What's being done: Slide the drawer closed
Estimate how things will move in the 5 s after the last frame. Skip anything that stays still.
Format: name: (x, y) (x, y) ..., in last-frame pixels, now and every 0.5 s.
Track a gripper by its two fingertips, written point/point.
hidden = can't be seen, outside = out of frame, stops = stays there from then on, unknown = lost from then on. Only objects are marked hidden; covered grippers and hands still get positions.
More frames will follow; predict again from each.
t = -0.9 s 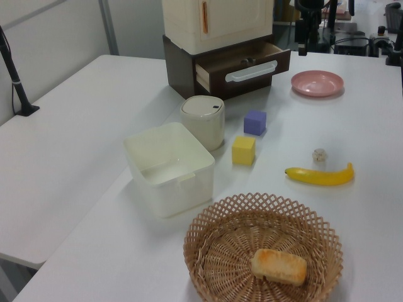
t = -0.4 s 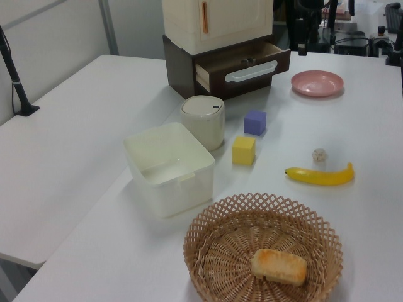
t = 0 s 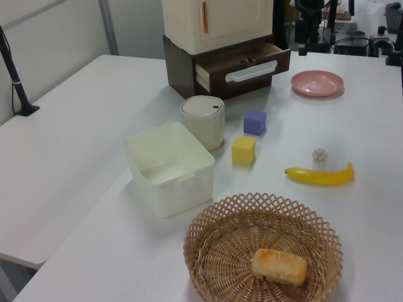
gripper: (313, 43)/(303, 55) (313, 43)/(303, 55) (312, 45)/(304, 56) (310, 50)/(306, 56) (308, 54)/(308, 54) (306, 58)/(306, 58) (299, 65)/(298, 66) (276, 80)/(276, 80) (267, 88)/(266, 88) (262, 87)/(262, 87) (257, 86)/(257, 86)

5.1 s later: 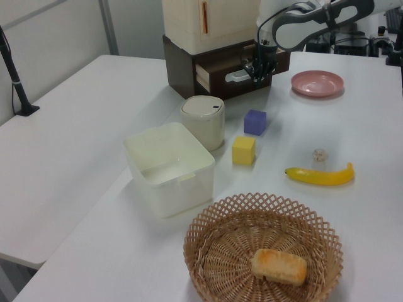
dark brown drawer with white handle: (240, 65) (238, 62) (230, 56) (225, 53) stops
gripper: (257, 86)/(257, 86) (254, 84)/(254, 84) (246, 75)/(246, 75) (242, 71)/(242, 71) (241, 71)/(241, 71) (238, 70)/(238, 70) (237, 71)/(237, 71) (254, 68)/(254, 68) (278, 58)/(278, 58) (298, 53)/(297, 55) (306, 40)/(298, 52)

